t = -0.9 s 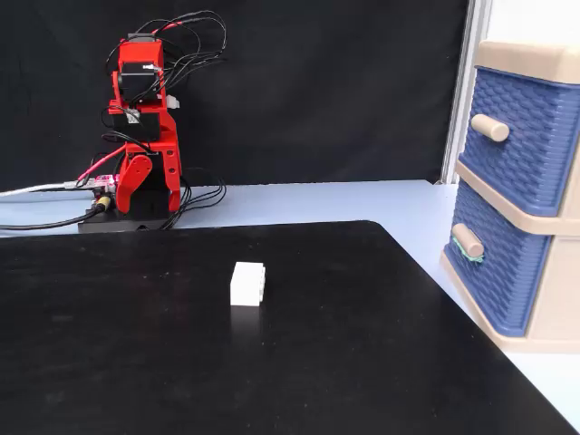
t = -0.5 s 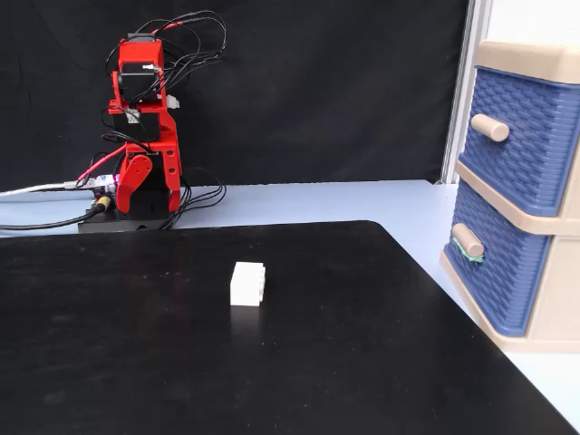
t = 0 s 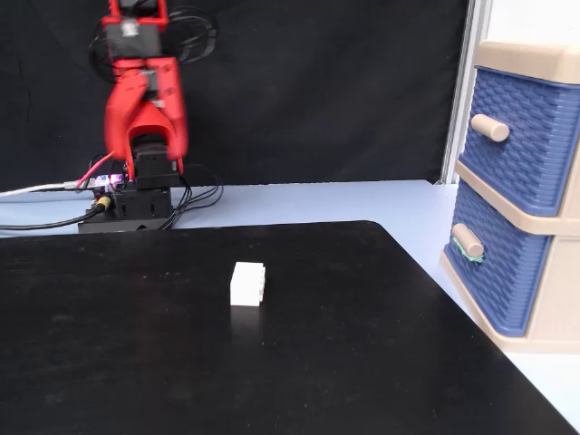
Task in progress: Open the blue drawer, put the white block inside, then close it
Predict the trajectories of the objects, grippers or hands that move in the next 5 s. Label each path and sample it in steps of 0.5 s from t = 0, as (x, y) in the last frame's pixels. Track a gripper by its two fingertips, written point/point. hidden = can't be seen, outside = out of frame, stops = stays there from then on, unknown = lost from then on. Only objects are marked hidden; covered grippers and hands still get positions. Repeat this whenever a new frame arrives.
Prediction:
white block: (247, 284) (247, 284) (247, 284) (247, 284) (247, 284) (247, 284) (247, 284) (247, 284) (275, 265) (345, 217) (416, 170)
blue drawer with green-banded handle: (536, 254) (536, 254) (536, 254) (536, 254) (494, 252) (459, 250) stops
red robot gripper: (118, 158)/(177, 157) (299, 225)/(336, 196) (411, 266)/(440, 221) (454, 265)/(473, 232) (412, 256)/(426, 234) (339, 245)/(361, 219) (269, 242)/(311, 226) (221, 258)/(279, 257) (247, 261)/(302, 258) (322, 223)/(370, 209) (398, 185)/(438, 160)

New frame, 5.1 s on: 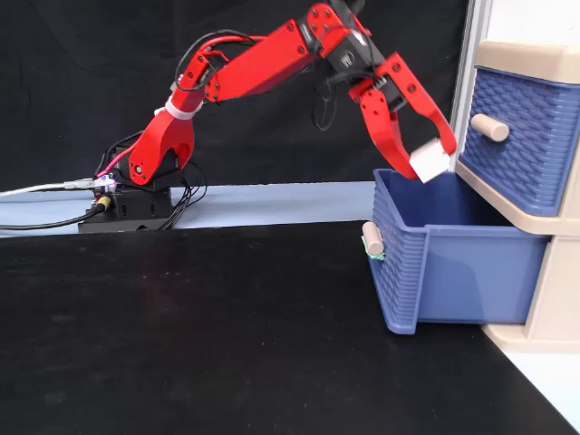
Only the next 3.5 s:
blue drawer with green-banded handle: (455, 250) (455, 250) (455, 250) (505, 252) (536, 254) stops
red robot gripper: (413, 178)/(451, 150) (330, 152)/(387, 129) (298, 224)/(355, 218) (384, 240)/(434, 220) (373, 226)/(426, 204) (148, 154)/(209, 157) (126, 196)/(179, 198) (118, 213)/(168, 214)

